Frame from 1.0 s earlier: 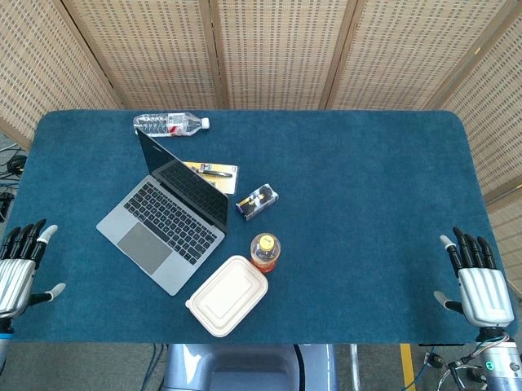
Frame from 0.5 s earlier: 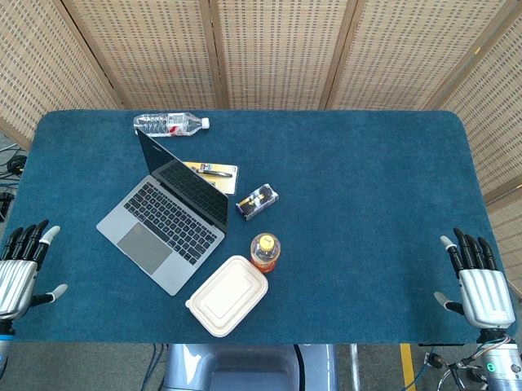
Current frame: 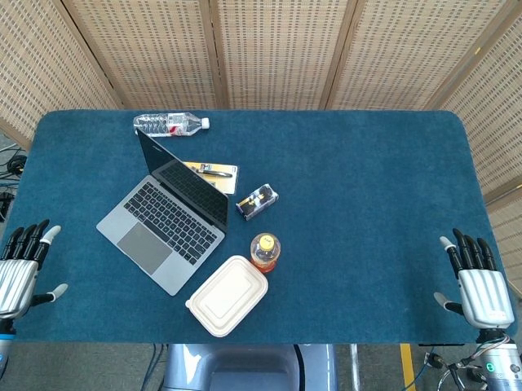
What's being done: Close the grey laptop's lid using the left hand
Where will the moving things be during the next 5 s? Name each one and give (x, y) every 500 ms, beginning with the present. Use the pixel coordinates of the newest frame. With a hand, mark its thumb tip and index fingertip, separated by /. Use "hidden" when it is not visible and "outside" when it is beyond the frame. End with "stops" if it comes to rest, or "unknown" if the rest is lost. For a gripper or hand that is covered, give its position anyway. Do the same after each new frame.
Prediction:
left robot hand: (67, 285)/(60, 227) (76, 275)/(74, 219) (93, 249)/(100, 202) (113, 209)/(133, 175) (130, 187)/(153, 160) (154, 174)/(179, 149) (166, 171)/(189, 149) (170, 168)/(191, 148) (171, 169)/(189, 153) (169, 171)/(183, 159) (168, 174)/(181, 166)
right robot hand: (435, 293)/(441, 238) (432, 295)/(437, 239) (427, 296)/(431, 241) (428, 296)/(432, 240) (429, 294)/(433, 239) (430, 293)/(435, 238) (430, 293)/(436, 238) (430, 292)/(435, 237) stops

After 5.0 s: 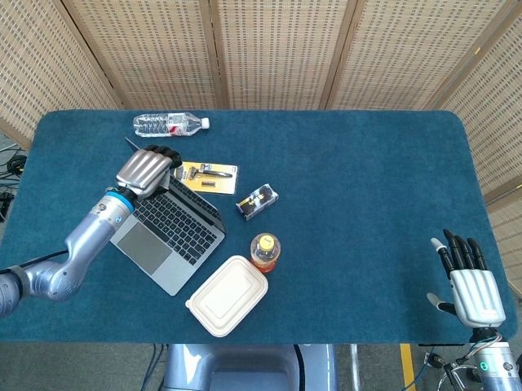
grey laptop: (162, 224) (160, 229) (159, 230) (158, 230) (157, 231) (157, 232) (157, 233) stops
left robot hand: (168, 174)/(181, 167) (161, 180)/(173, 175) (154, 192)/(166, 189) (152, 208)/(163, 205) (149, 223)/(160, 220) (145, 238)/(154, 237) (142, 249)/(151, 247) (142, 255)/(150, 251) (141, 256)/(147, 249) (131, 257)/(134, 233) (107, 267)/(106, 214)

